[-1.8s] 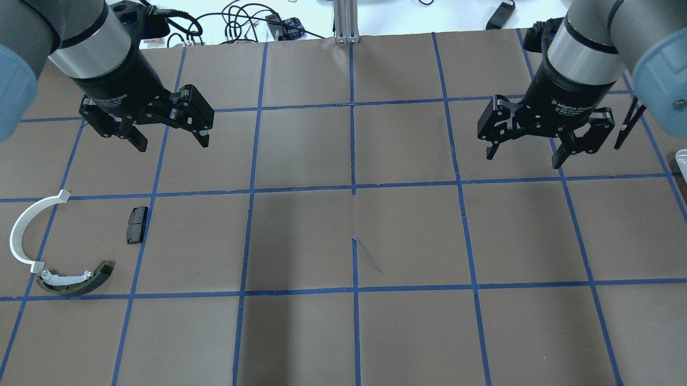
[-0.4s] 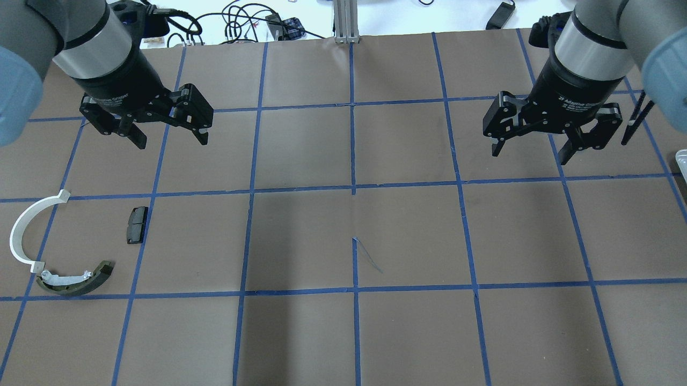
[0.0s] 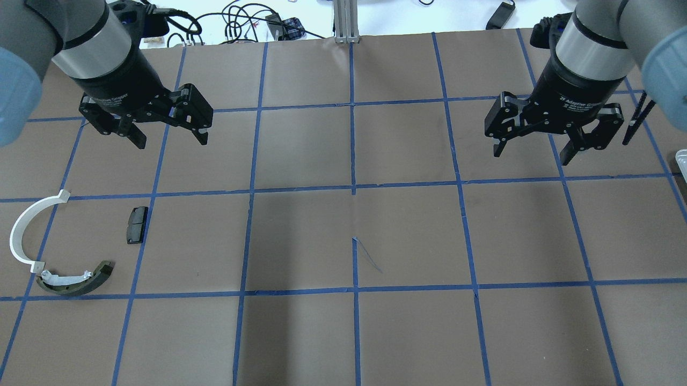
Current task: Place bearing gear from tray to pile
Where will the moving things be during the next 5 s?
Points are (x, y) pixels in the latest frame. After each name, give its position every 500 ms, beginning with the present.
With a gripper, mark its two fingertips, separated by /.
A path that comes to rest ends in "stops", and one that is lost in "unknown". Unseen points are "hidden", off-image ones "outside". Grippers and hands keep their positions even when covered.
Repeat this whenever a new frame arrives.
robot's right gripper: (498, 153)/(559, 161) (499, 150)/(561, 159) (542, 141)/(603, 151) (628, 137)/outside outside outside outside outside outside outside outside

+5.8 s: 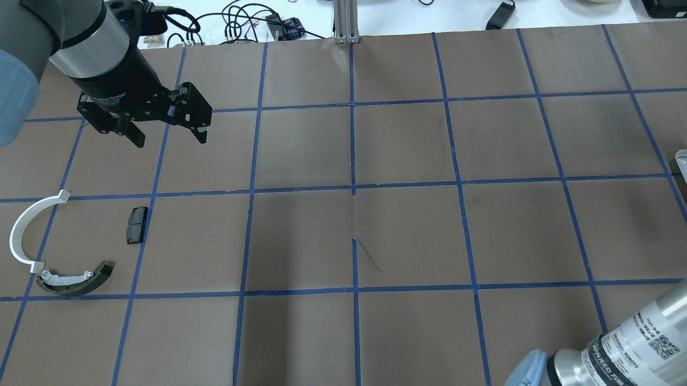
small black bearing gear: hidden (671, 119) (577, 108) (437, 134) (357, 188) (324, 214) (312, 220) stops
robot's left gripper: (149, 142)/(205, 139) (149, 142)/(205, 139) (149, 142)/(205, 138) (151, 142)/(206, 138) (151, 142)/(206, 138) (150, 142)/(206, 138) (165, 157)/(217, 153) (206, 202)/(248, 198) (254, 223)/(293, 220) (285, 225)/(322, 221) (293, 223)/(322, 220)
robot's right gripper: outside (685, 121)/outside (572, 107)/(578, 107) (430, 135)/(436, 136) (349, 188)/(355, 189) (322, 212)/(328, 213) (310, 212)/(331, 215) (352, 175)/(391, 181) (460, 149)/(500, 148) (551, 146)/(585, 132) (632, 160)/(654, 133)

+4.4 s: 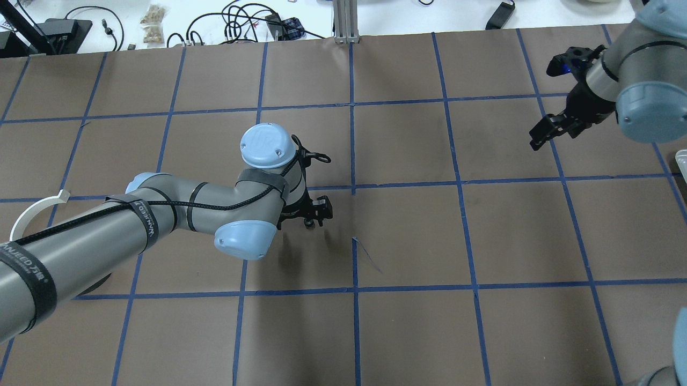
small black bearing gear: (309, 222) (309, 222) (308, 221) (287, 192) (212, 178) (149, 188) (121, 202) (107, 218) stops
robot's left gripper: (282, 225)/(320, 222) (290, 223)/(324, 220) (302, 222)/(314, 221) (285, 195)/(298, 194) (214, 177)/(227, 177) (136, 191)/(148, 191) (108, 201)/(120, 202) (101, 212)/(116, 213) (94, 195)/(130, 196) (133, 159)/(179, 153) (184, 120)/(237, 115)
robot's right gripper: (535, 146)/(571, 134) (617, 155)/(641, 131) (679, 179)/outside outside outside outside outside outside outside outside (664, 176)/(661, 166)

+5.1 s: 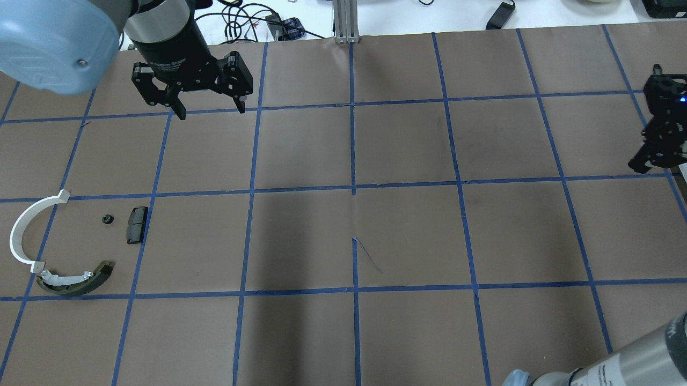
small black bearing gear: (637, 168) (529, 164) (424, 162) (358, 193) (323, 221) (319, 227) stops
robot's left gripper: (188, 117)/(241, 111) (194, 115)/(247, 109) (192, 119)/(245, 118) (191, 126)/(244, 125) (193, 133)/(244, 132) (205, 165)/(250, 164) (222, 198)/(262, 196) (274, 210)/(312, 206) (311, 226)/(349, 223) (311, 229)/(349, 228) (312, 229)/(343, 229)
robot's right gripper: (645, 171)/(643, 162) (528, 156)/(529, 148) (420, 163)/(425, 156) (359, 195)/(366, 189) (324, 225)/(332, 218) (312, 226)/(331, 212) (349, 195)/(381, 176) (431, 143)/(472, 137) (481, 126)/(535, 128) (499, 122)/(560, 126) (501, 136)/(560, 140)

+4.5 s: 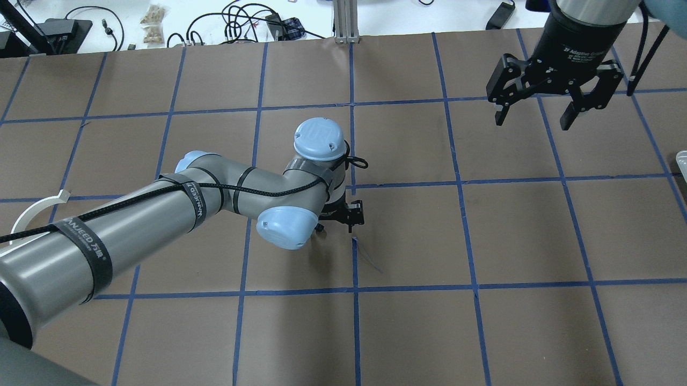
small black bearing gear: (319, 227) (322, 227) (319, 226) (237, 217) (155, 208) (99, 204) (98, 208) stops
robot's left gripper: (311, 229)/(349, 228) (313, 230)/(342, 229) (322, 227)/(333, 227) (279, 206)/(289, 205) (163, 195)/(174, 195) (92, 204)/(103, 204) (88, 207)/(99, 208) (73, 200)/(108, 202) (93, 175)/(135, 175) (150, 129)/(199, 131) (175, 123)/(227, 125)
robot's right gripper: (500, 122)/(560, 127) (502, 137)/(561, 141) (505, 135)/(567, 140) (496, 150)/(557, 157) (495, 159)/(557, 165) (487, 162)/(549, 166) (494, 158)/(556, 164) stops

